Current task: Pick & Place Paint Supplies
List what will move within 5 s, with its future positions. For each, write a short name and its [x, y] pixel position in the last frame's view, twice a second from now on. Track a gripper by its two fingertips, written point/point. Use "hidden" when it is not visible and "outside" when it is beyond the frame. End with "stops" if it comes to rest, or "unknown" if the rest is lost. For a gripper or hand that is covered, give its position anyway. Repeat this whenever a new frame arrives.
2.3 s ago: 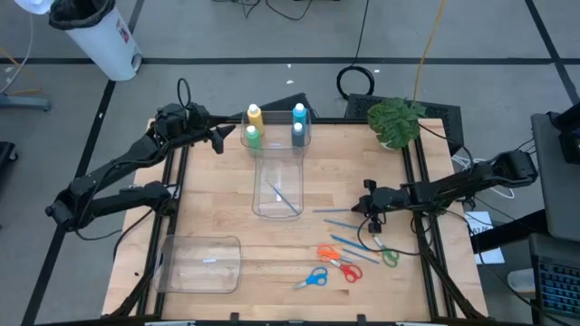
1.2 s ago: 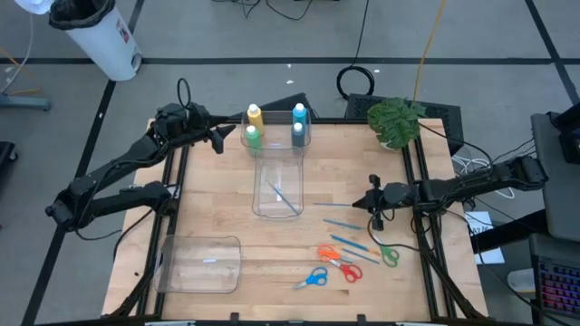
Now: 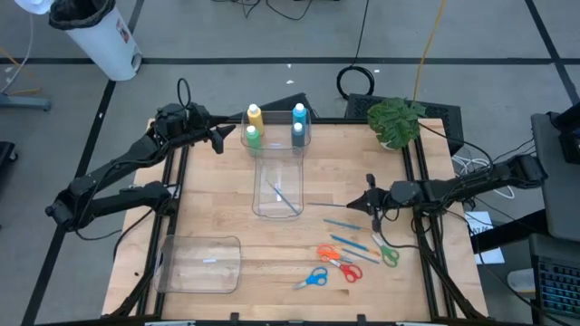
blue paintbrush: [332, 205] [333, 210] [333, 212] [335, 218] [337, 223] [333, 225] [325, 224] [311, 210] [297, 197] [291, 181] [291, 169]
robot's right gripper: [346, 205]/[346, 205] [346, 209]/[346, 209] [346, 211]/[346, 211] [348, 217]/[348, 217] [350, 222]/[350, 222] [344, 223]/[344, 223] [336, 225]/[336, 225] [324, 228]/[324, 228] [305, 209]/[305, 209] [304, 183]/[304, 183] [305, 179]/[305, 179]

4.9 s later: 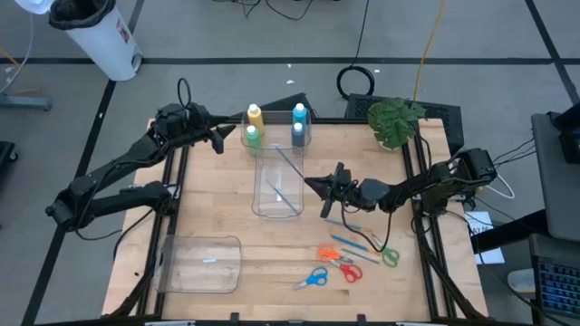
blue paintbrush: [294, 168] [282, 177] [279, 179] [281, 181] [284, 184] stops
robot's right gripper: [305, 179]/[305, 179] [292, 188]/[292, 188] [290, 190]/[290, 190] [290, 191]/[291, 190] [288, 195]/[291, 189] [303, 210]/[303, 200] [340, 229]/[338, 220] [358, 232]/[357, 223] [365, 236]/[364, 228] [365, 231]/[365, 225] [365, 226]/[365, 226]

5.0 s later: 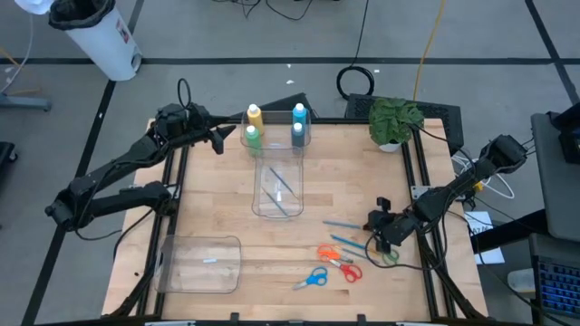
blue paintbrush: [345, 225] [343, 223] [336, 200] [332, 174] [350, 195] [357, 200] [364, 206] [372, 212] [369, 221] [365, 236] [369, 263]
robot's right gripper: [365, 226]/[365, 226] [360, 226]/[360, 226] [352, 205]/[352, 205] [345, 179]/[345, 179] [358, 197]/[358, 197] [371, 210]/[371, 210] [373, 211]/[373, 211] [373, 211]/[373, 211] [367, 213]/[367, 213] [368, 232]/[368, 232] [369, 256]/[369, 256]

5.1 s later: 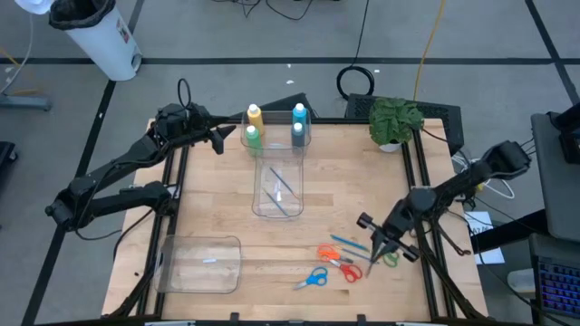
blue paintbrush: [370, 267] [366, 282] [298, 238] [279, 209] [278, 187] [278, 178] [278, 180] [280, 191] stops
robot's right gripper: [372, 261]/[372, 261] [370, 273]/[370, 273] [311, 247]/[311, 247] [282, 182]/[282, 182] [288, 188]/[288, 188] [291, 190]/[291, 190] [291, 192]/[291, 192] [290, 194]/[292, 190] [290, 199]/[293, 193] [317, 236]/[316, 229] [338, 247]/[337, 240]

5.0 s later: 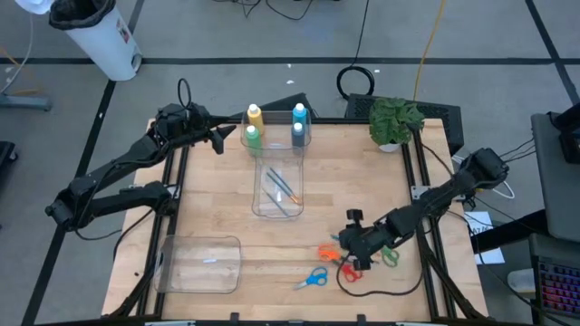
thin blue paintbrush: [357, 254] [357, 254] [357, 254] [357, 253] [355, 253] [344, 256] [342, 254] [337, 253] [327, 248] [314, 233] [304, 216]
robot's right gripper: [339, 247]/[338, 240] [336, 252]/[335, 245] [334, 252]/[333, 246] [334, 243]/[332, 237] [333, 241]/[333, 237] [333, 239]/[333, 239] [325, 242]/[325, 242] [317, 247]/[317, 247] [308, 241]/[308, 241] [297, 222]/[297, 222] [297, 201]/[297, 201]

